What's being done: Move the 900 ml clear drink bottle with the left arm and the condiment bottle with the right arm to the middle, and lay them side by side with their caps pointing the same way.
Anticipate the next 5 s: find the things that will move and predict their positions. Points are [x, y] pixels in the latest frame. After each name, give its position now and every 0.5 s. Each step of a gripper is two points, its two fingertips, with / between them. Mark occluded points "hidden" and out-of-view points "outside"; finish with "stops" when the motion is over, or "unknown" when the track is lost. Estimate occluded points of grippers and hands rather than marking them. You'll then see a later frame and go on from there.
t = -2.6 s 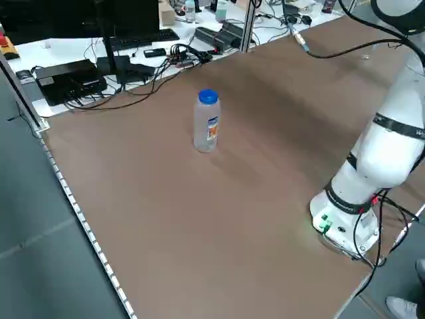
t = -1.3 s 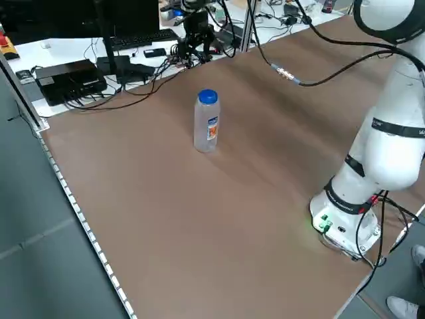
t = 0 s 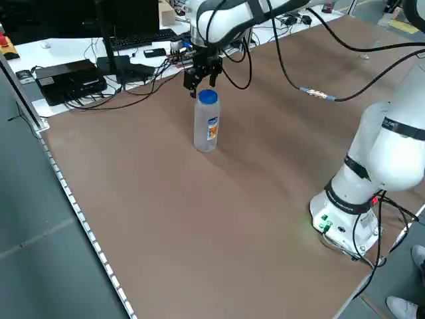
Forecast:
clear drink bottle with blue cap: [207, 121] [207, 121] [207, 121] [207, 111] [207, 98] [231, 84] [261, 70] [266, 71] stops
slim clear condiment bottle with white cap: [374, 39] [374, 39] [374, 39] [374, 39] [374, 39] [370, 38] [366, 37] [353, 43] [340, 49] [326, 54] [311, 59]
left black gripper: [193, 97]/[212, 86] [195, 99]/[214, 88] [197, 101]/[216, 91] [200, 89]/[215, 80] [202, 74]/[214, 66] [230, 62]/[234, 55] [264, 51]/[259, 44] [272, 53]/[264, 46] [276, 53]/[266, 47] [275, 52]/[262, 45] [273, 51]/[258, 44]
right black gripper: [386, 14]/[396, 13] [386, 17]/[393, 15] [385, 19]/[391, 16] [385, 20]/[391, 16] [385, 20]/[391, 17] [379, 19]/[386, 18] [372, 19]/[381, 18] [359, 24]/[368, 24] [346, 29]/[355, 29] [331, 32]/[340, 33] [317, 35]/[326, 37]

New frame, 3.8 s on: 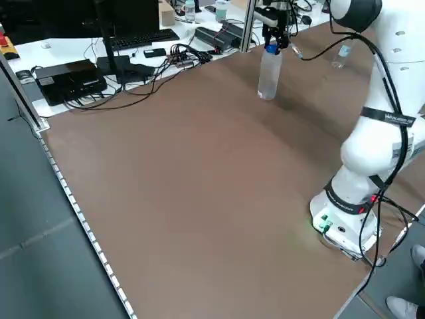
slim clear condiment bottle with white cap: [346, 47] [331, 52] [317, 57] [309, 60] [312, 61] [313, 61] [310, 60] stops
left black gripper: [277, 54]/[267, 47] [275, 53]/[263, 46] [274, 52]/[260, 45] [269, 49]/[256, 41] [261, 42]/[252, 35] [253, 36]/[250, 29] [252, 32]/[257, 24] [258, 31]/[269, 23] [268, 36]/[283, 30] [268, 43]/[285, 40] [269, 47]/[286, 45]
right black gripper: [351, 27]/[361, 28] [337, 31]/[346, 32] [323, 34]/[331, 36] [315, 37]/[323, 39] [316, 38]/[324, 40] [316, 40]/[325, 42] [314, 38]/[322, 40] [312, 37]/[320, 39] [312, 37]/[320, 39] [312, 37]/[320, 40] [310, 34]/[321, 38]

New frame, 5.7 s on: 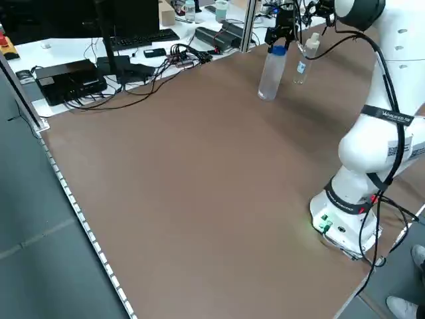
clear drink bottle with blue cap: [273, 73] [271, 69] [270, 65] [269, 64] [270, 63] stops
left black gripper: [270, 53]/[286, 49] [271, 48]/[284, 43] [272, 44]/[282, 38] [275, 44]/[277, 37] [279, 45]/[275, 37] [282, 44]/[276, 37] [286, 44]/[277, 37] [286, 42]/[276, 34] [285, 39]/[273, 32] [285, 37]/[271, 29] [274, 26]/[259, 23]
right black gripper: [307, 28]/[323, 35] [314, 25]/[328, 31] [320, 22]/[334, 26] [324, 24]/[337, 27] [323, 26]/[336, 30] [318, 27]/[331, 33] [312, 28]/[326, 36] [311, 31]/[323, 38] [311, 35]/[321, 40] [311, 39]/[319, 42] [315, 32]/[322, 31]

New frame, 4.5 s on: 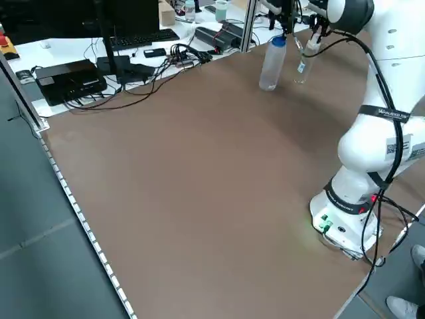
slim clear condiment bottle with white cap: [307, 58] [309, 51] [312, 44] [312, 42] [311, 47] [310, 50] stops
left black gripper: [285, 37]/[271, 29] [274, 26]/[259, 23] [263, 15]/[246, 16] [257, 9]/[239, 13] outside outside [250, 8]/[235, 6] stops
right black gripper: [311, 39]/[319, 42] [315, 32]/[322, 31] [319, 24]/[326, 20] [321, 21]/[327, 16] [320, 27]/[324, 21] [318, 31]/[322, 24] [317, 32]/[321, 26] [317, 30]/[321, 24] [318, 28]/[322, 22] outside outside

